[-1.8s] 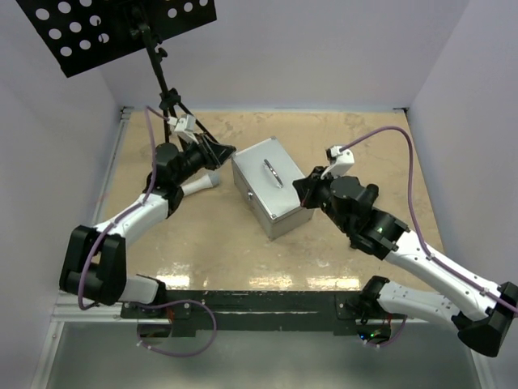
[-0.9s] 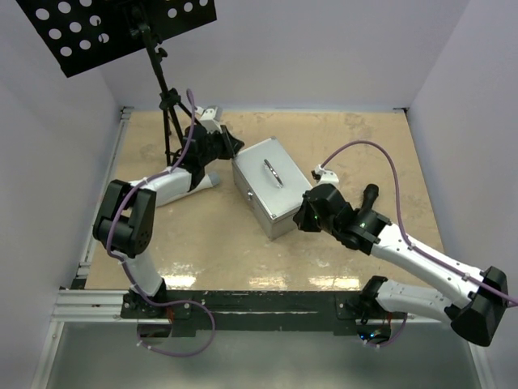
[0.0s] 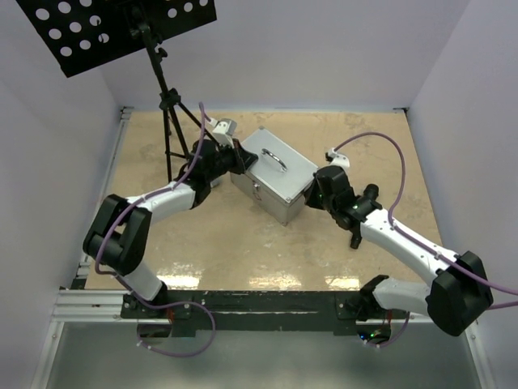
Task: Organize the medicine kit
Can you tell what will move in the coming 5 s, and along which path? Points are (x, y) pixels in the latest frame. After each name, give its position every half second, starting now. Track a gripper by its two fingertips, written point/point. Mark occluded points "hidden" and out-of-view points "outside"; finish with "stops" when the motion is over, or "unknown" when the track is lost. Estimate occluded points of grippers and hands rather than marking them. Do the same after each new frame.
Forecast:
robot's left gripper: (256, 156)/(256, 156) (244, 140)/(244, 140) (235, 139)/(235, 139) (242, 149)/(242, 149) (231, 159)/(234, 159) (236, 187)/(245, 194) (246, 225)/(250, 222) (256, 222)/(266, 222) (266, 206)/(276, 209) (268, 205)/(279, 208) (269, 203)/(280, 206)
robot's right gripper: (306, 193)/(306, 193) (309, 188)/(309, 188) (309, 187)/(309, 187) (314, 191)/(314, 191) (321, 184)/(321, 184) (312, 168)/(312, 168) (301, 167)/(301, 167) (301, 169)/(301, 169) stops

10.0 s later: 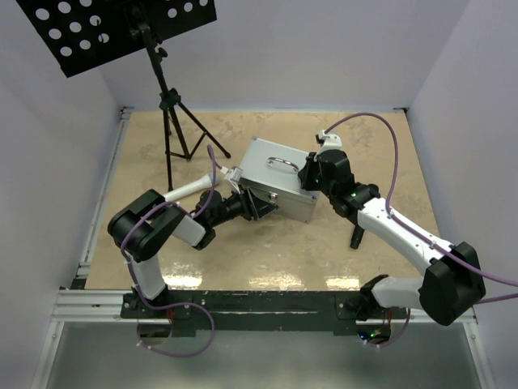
silver metal case with handle: (279, 180) (279, 180) (279, 180) (279, 180) (279, 180) (279, 180) (279, 180) (279, 180) (276, 184) (273, 188) (269, 191)
robot's left gripper: (272, 203)/(278, 206) (273, 204)/(278, 206) (272, 206)/(277, 208) (273, 206)/(277, 208) (273, 206)/(276, 208) (275, 205)/(277, 205) (275, 206)/(276, 206) (275, 206)/(276, 206) (272, 210)/(273, 210) (269, 215)/(270, 215) (264, 221)/(265, 221)

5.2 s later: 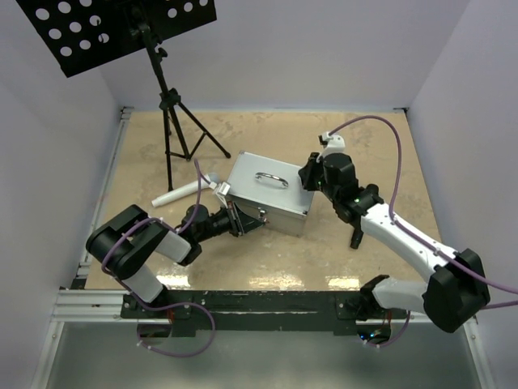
robot's right gripper: (299, 171)/(300, 171) (278, 174)/(298, 168) (281, 181)/(282, 181) (277, 180)/(279, 179) (276, 179)/(278, 178) (275, 178)/(277, 177) (275, 176)/(277, 176) (276, 181)/(289, 177) stops

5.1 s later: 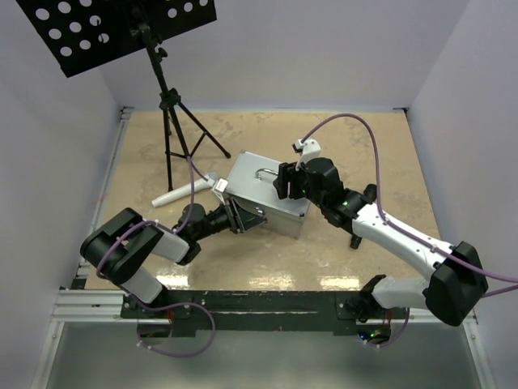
robot's left gripper: (263, 217)/(267, 218) (263, 216)/(266, 217) (264, 213)/(267, 214) (265, 207)/(268, 208) (264, 205)/(267, 206) (256, 204)/(258, 205) (253, 220)/(254, 220) (259, 212)/(259, 212) (258, 215)/(258, 215) (258, 212)/(258, 212) (257, 208)/(257, 208)
robot's right gripper: (275, 182)/(292, 177) (274, 183)/(292, 178) (275, 184)/(292, 179) (274, 185)/(291, 180) (273, 185)/(290, 179) (273, 184)/(289, 179) (275, 183)/(286, 179) (278, 181)/(283, 180) stops

